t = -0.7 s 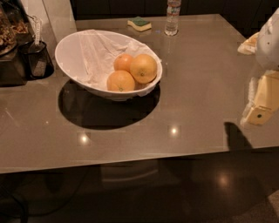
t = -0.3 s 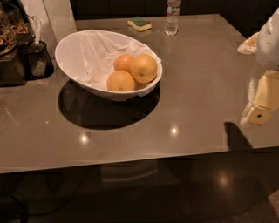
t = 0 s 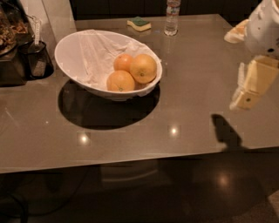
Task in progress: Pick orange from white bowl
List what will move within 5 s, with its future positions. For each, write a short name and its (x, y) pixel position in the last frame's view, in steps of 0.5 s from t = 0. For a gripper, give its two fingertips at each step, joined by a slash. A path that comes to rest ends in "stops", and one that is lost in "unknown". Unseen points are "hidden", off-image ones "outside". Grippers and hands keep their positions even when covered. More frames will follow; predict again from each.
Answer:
robot gripper: (233, 108)/(226, 39) (224, 97)/(215, 29) (212, 83)/(202, 22) (200, 73)/(189, 17) (190, 69)/(180, 17) (176, 70)/(165, 22) (162, 71)/(151, 27) (153, 71)/(141, 30) (151, 71)/(140, 32) (149, 71)/(139, 34) (147, 73)/(138, 37)

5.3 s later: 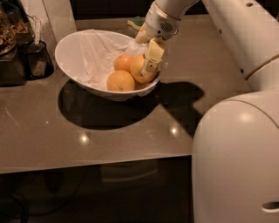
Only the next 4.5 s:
large orange: (143, 68) (143, 68) (143, 68) (143, 68) (143, 68) (142, 67) (142, 61) (145, 53) (155, 44) (167, 54)
darker orange: (125, 65) (125, 65) (125, 65) (125, 65) (119, 67) (112, 70) stops
robot gripper: (145, 75)/(136, 40) (146, 77)/(139, 47) (148, 79)/(141, 51) (148, 81)/(143, 54) (147, 80)/(143, 55) (147, 79)/(144, 55) (148, 74)/(143, 49) (152, 66)/(146, 40) (162, 61)/(154, 29) (175, 73)/(165, 36)

